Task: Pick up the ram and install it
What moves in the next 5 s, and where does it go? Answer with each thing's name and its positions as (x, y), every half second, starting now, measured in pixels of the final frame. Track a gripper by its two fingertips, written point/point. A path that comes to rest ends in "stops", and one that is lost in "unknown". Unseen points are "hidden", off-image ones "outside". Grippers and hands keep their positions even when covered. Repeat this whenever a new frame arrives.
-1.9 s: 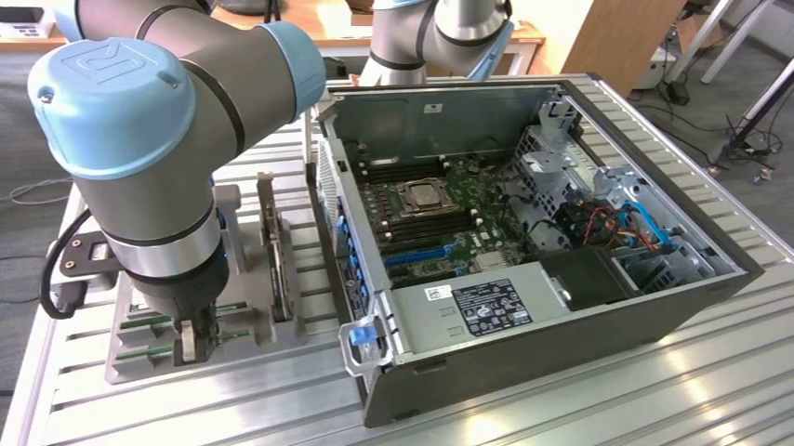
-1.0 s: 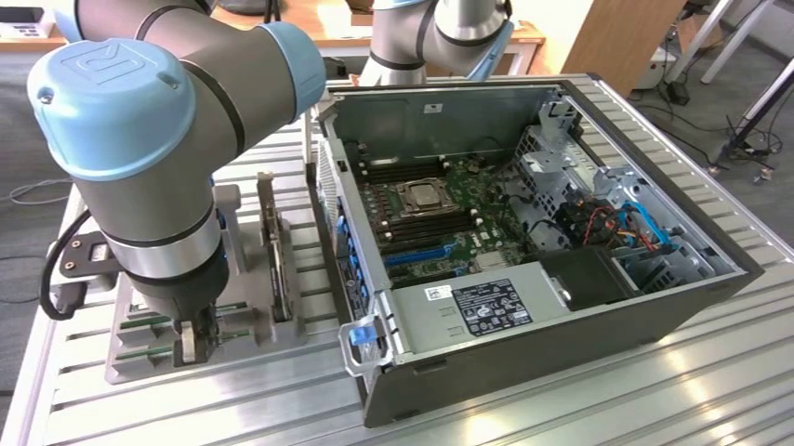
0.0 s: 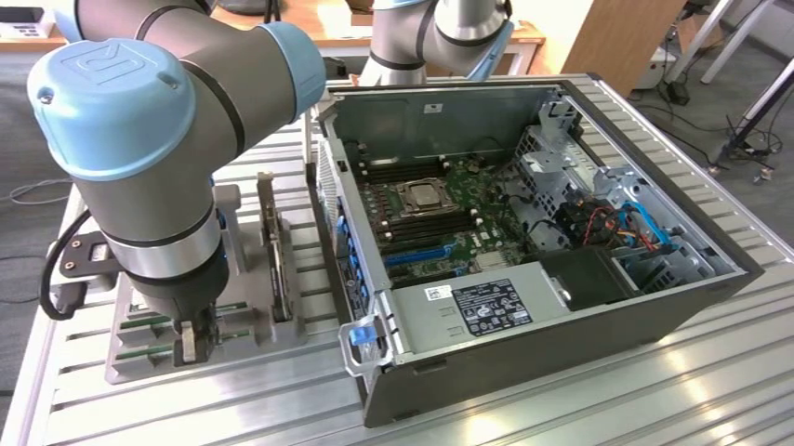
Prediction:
green RAM stick: (184, 347) (184, 347) (184, 346) (184, 346) (183, 344) (182, 342) (181, 339) (179, 336) (176, 331) (174, 325) (170, 320)
robot gripper: (196, 347)/(197, 342) (196, 347)/(197, 342) (196, 346)/(197, 341) (196, 346)/(197, 341) (195, 343)/(196, 338) (193, 341)/(194, 336) (192, 338)/(193, 333) (190, 335)/(191, 330) (187, 329)/(188, 324) (184, 323)/(185, 318) (180, 317)/(182, 313)

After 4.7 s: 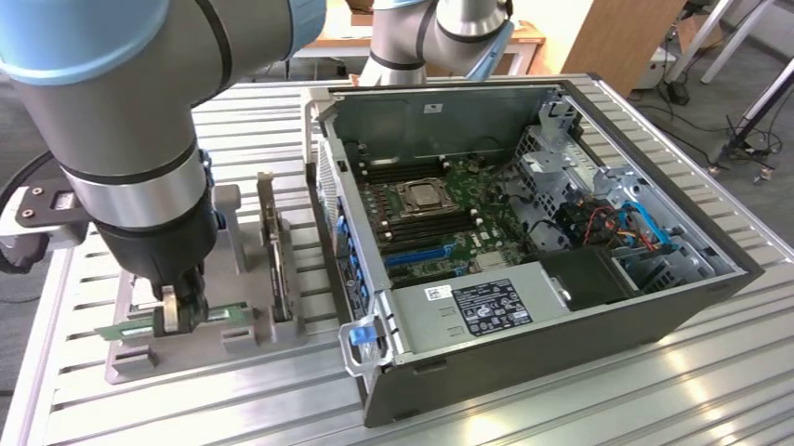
green RAM stick: (172, 323) (168, 318) (163, 312) (159, 305) (154, 297) (149, 289) (144, 281) (140, 276) (138, 271) (134, 266) (132, 262)
robot gripper: (182, 321)/(184, 316) (179, 315)/(180, 310) (176, 310)/(177, 305) (170, 302)/(171, 297) (164, 294)/(166, 289) (159, 285)/(160, 280) (153, 278)/(154, 273) (150, 272)/(151, 267) (146, 266)/(148, 261) (143, 261)/(144, 256) (140, 256)/(141, 251)

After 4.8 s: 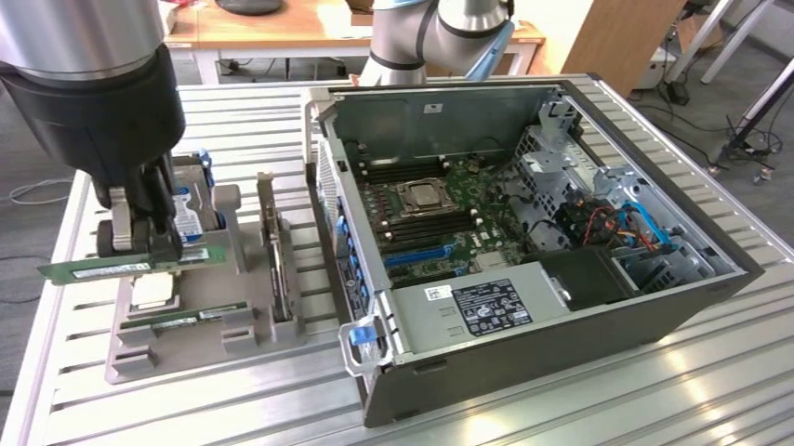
green RAM stick: (133, 264) (130, 259) (127, 256) (123, 251) (120, 246) (117, 241) (114, 235) (111, 232) (108, 227) (104, 223) (100, 218)
robot gripper: (141, 259)/(143, 254) (138, 253)/(140, 248) (135, 249)/(136, 244) (132, 244)/(133, 239) (129, 239)/(130, 234) (125, 233)/(127, 228) (123, 227)/(124, 222) (120, 222)/(121, 217) (116, 218)/(118, 213) (113, 213)/(114, 208) (110, 207)/(111, 202)

